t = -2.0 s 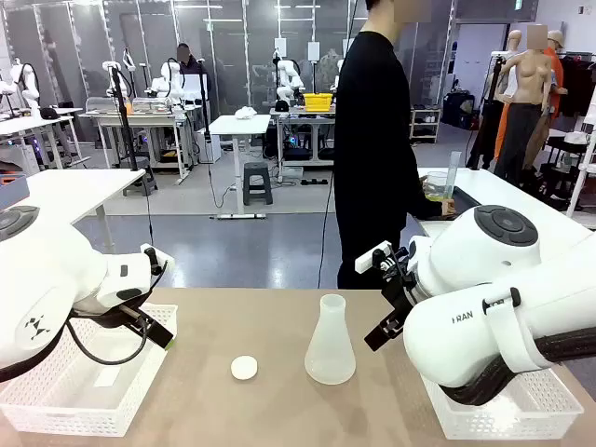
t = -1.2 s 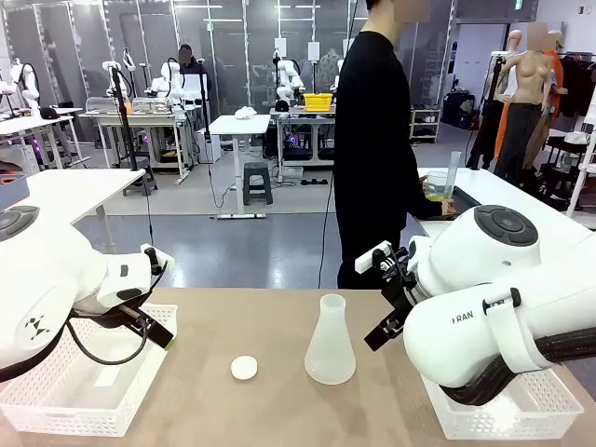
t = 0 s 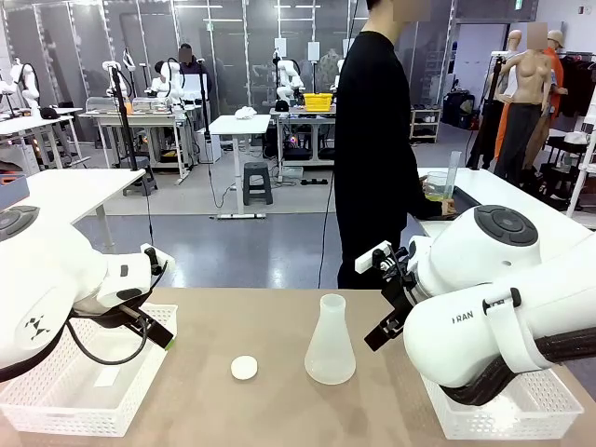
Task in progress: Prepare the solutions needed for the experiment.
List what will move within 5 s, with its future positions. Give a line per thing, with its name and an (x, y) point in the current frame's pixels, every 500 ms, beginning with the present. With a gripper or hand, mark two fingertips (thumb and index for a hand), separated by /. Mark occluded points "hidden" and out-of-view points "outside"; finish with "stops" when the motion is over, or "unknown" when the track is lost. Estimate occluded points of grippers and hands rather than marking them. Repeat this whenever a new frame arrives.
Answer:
plastic graduated cylinder: (450, 183) (450, 183) (450, 183) (450, 183) (450, 183) (450, 183) (450, 183) (440, 179) (430, 175) (403, 177) (350, 187)
clear plastic beaker with handle: (437, 186) (437, 186) (437, 186) (437, 186) (437, 186) (437, 186) (437, 186) (437, 183) (438, 181) (423, 183) (386, 195)
hand on the left: (451, 199)/(454, 208) (451, 199)/(454, 208) (451, 199)/(454, 208) (451, 199)/(454, 208) (451, 199)/(454, 208) outside outside outside outside (410, 187)/(409, 196) (358, 195)/(355, 207)
hand on the right: (426, 177)/(427, 185) (426, 177)/(427, 185) (426, 177)/(427, 185) (426, 177)/(427, 185) (427, 176)/(427, 185) (427, 174)/(427, 183) (427, 171)/(426, 182) (428, 169)/(428, 178) (429, 167)/(430, 175) (416, 169)/(419, 177) (384, 177)/(390, 187)
robot's left gripper: (167, 344)/(138, 324) (167, 344)/(138, 324) (167, 343)/(138, 323) (184, 319)/(156, 306) (185, 321)/(157, 308) (204, 287)/(183, 297) (201, 295)/(189, 314) (193, 282)/(186, 304) (172, 259)/(176, 290) (168, 259)/(172, 299) (168, 259)/(172, 297)
robot's right gripper: (403, 321)/(372, 345) (403, 321)/(372, 345) (403, 320)/(371, 344) (404, 302)/(368, 314) (399, 303)/(365, 316) (391, 291)/(357, 287) (382, 289)/(353, 278) (370, 278)/(353, 251) (364, 289)/(361, 253) (374, 282)/(374, 246) (393, 282)/(386, 254)

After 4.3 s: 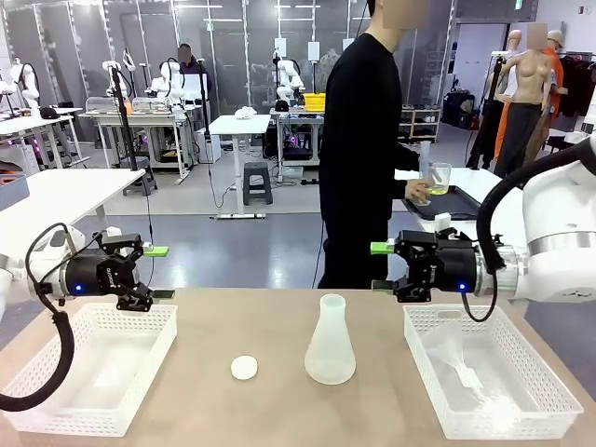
plastic graduated cylinder: (424, 173) (371, 183) (318, 192) (275, 204) (274, 223) (264, 235) (248, 244) (242, 248) (239, 249) (234, 251) (239, 251)
clear plastic beaker with handle: (439, 179) (401, 190) (363, 202) (333, 217) (339, 244) (341, 259) (328, 261) (326, 260) (327, 257) (326, 254) (323, 259)
hand on the left: (431, 183)/(430, 192) (379, 192)/(377, 202) (326, 200)/(323, 213) (284, 211)/(280, 226) (284, 230)/(278, 247) (275, 242)/(268, 255) (258, 250)/(251, 264) (253, 252)/(247, 268) (250, 254)/(244, 270) (245, 257)/(240, 270) (250, 257)/(245, 270)
hand on the right: (429, 166)/(431, 173) (397, 174)/(402, 183) (364, 182)/(373, 192) (339, 194)/(351, 206) (346, 217)/(358, 232) (347, 231)/(358, 244) (333, 232)/(344, 244) (331, 229)/(342, 241) (332, 226)/(342, 237) (328, 224)/(338, 234) (326, 228)/(336, 238)
robot's right gripper: (372, 283)/(372, 247) (375, 285)/(373, 250) (416, 277)/(402, 265) (423, 283)/(406, 280) (435, 283)/(424, 293) (429, 272)/(441, 302) (429, 276)/(441, 306) (436, 290)/(451, 316) (437, 301)/(456, 321) (437, 313)/(457, 330) (442, 326)/(466, 340)

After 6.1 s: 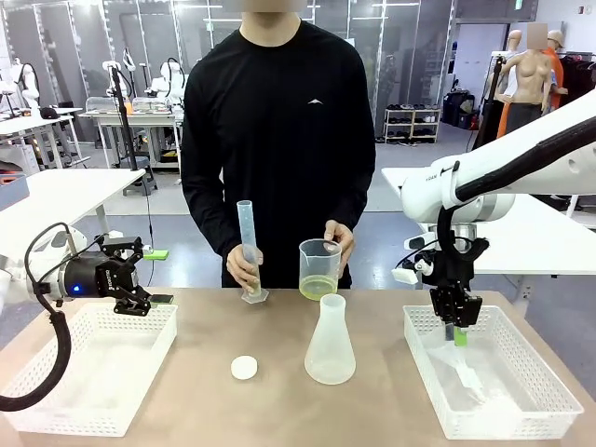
translucent plastic funnel: (453, 360) (453, 358) (453, 330) (461, 279) (464, 246) (462, 241) (441, 232) (378, 221) (341, 226) (336, 234) (337, 244)
robot's right gripper: (454, 342)/(458, 344) (457, 340)/(458, 340) (459, 313)/(460, 314) (469, 263)/(469, 265) (476, 234)/(476, 236) (476, 237)/(477, 240) (451, 227)/(452, 229) (383, 216)/(383, 219) (345, 228)/(346, 231) (351, 235)/(352, 238) (350, 244)/(350, 247)

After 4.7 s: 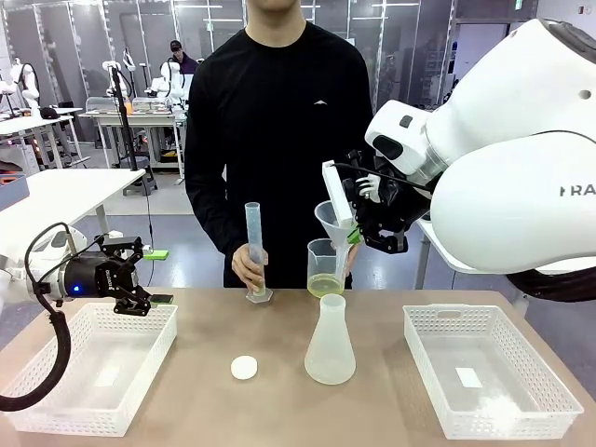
translucent plastic funnel: (338, 235) (337, 250) (335, 263) (332, 277) (330, 290) (331, 294) stops
robot's right gripper: (351, 236)/(352, 238) (349, 249)/(350, 252) (345, 261)/(346, 264) (340, 277)/(340, 280) (337, 288)/(338, 291) (336, 291)/(338, 298) (338, 279)/(345, 311) (341, 279)/(350, 317) (341, 276)/(350, 316) (341, 275)/(350, 315) (384, 252)/(385, 292)

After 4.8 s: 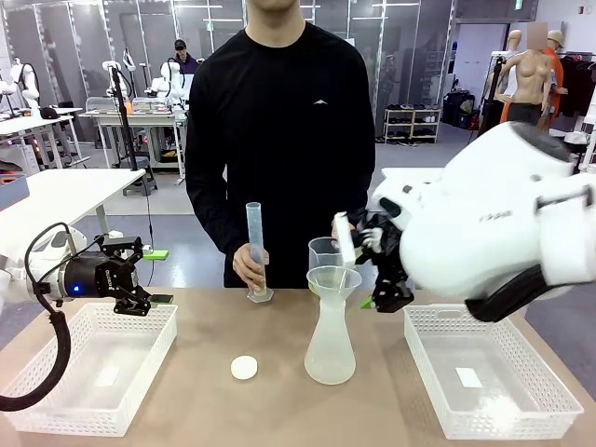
plastic graduated cylinder: (257, 252) (256, 253) (249, 255) (256, 248) (268, 243) (272, 246) (273, 246) (273, 245) (272, 243) stops
clear plastic beaker with handle: (328, 267) (331, 266) (343, 260) (361, 243) (372, 235) (374, 241) stops
hand on the left: (267, 257)/(262, 271) (265, 257)/(260, 271) (256, 259)/(251, 270) (255, 247)/(251, 256) (262, 237)/(262, 249) (266, 237)/(266, 251) (267, 235)/(267, 253) (267, 233)/(267, 252) (267, 231)/(266, 251) (266, 230)/(265, 250) (267, 226)/(266, 247)
hand on the right: (335, 237)/(346, 247) (338, 236)/(350, 246) (351, 231)/(361, 241) (370, 213)/(379, 222) (381, 200)/(391, 207) (375, 210)/(385, 214) (369, 213)/(379, 217) (366, 215)/(376, 218) (363, 215)/(374, 217) (359, 215)/(370, 217) (353, 214)/(363, 215)
robot's right gripper: (359, 263)/(366, 304) (423, 256)/(418, 285) (440, 275)/(434, 298) (436, 274)/(434, 288) (452, 280)/(461, 267) (450, 285)/(461, 256) (453, 290)/(457, 257) stops

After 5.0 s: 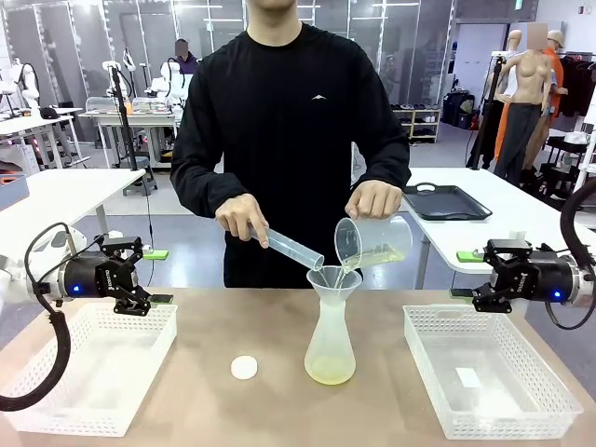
plastic graduated cylinder: (272, 239) (272, 235) (272, 235) (268, 235) (265, 235) (260, 235) (254, 237) (247, 240) (288, 250) (348, 269) (408, 288)
clear plastic beaker with handle: (373, 241) (372, 238) (372, 239) (370, 235) (368, 231) (364, 229) (354, 235) (344, 242) (370, 262) (415, 289) (459, 315)
hand on the left: (267, 226)/(266, 247) (269, 223)/(267, 244) (269, 223)/(267, 244) (265, 224)/(264, 246) (261, 225)/(260, 249) (256, 227)/(257, 251) (253, 233)/(254, 251) (250, 239)/(252, 252) (291, 249)/(294, 261) (351, 267)/(354, 279) (412, 285)/(415, 297)
hand on the right: (353, 214)/(363, 215) (346, 214)/(357, 213) (345, 215)/(355, 213) (356, 208)/(366, 209) (367, 200)/(377, 205) (374, 196)/(384, 203) (361, 204)/(371, 212) (348, 212)/(357, 221) (377, 232)/(387, 241) (422, 258)/(434, 266) (468, 284)/(481, 292)
robot's right gripper: (451, 292)/(457, 257) (451, 292)/(457, 257) (451, 292)/(457, 257) (451, 292)/(457, 257) (451, 292)/(457, 257) (451, 292)/(457, 257) (451, 290)/(457, 256) (467, 279)/(455, 247) (484, 256)/(457, 229) stops

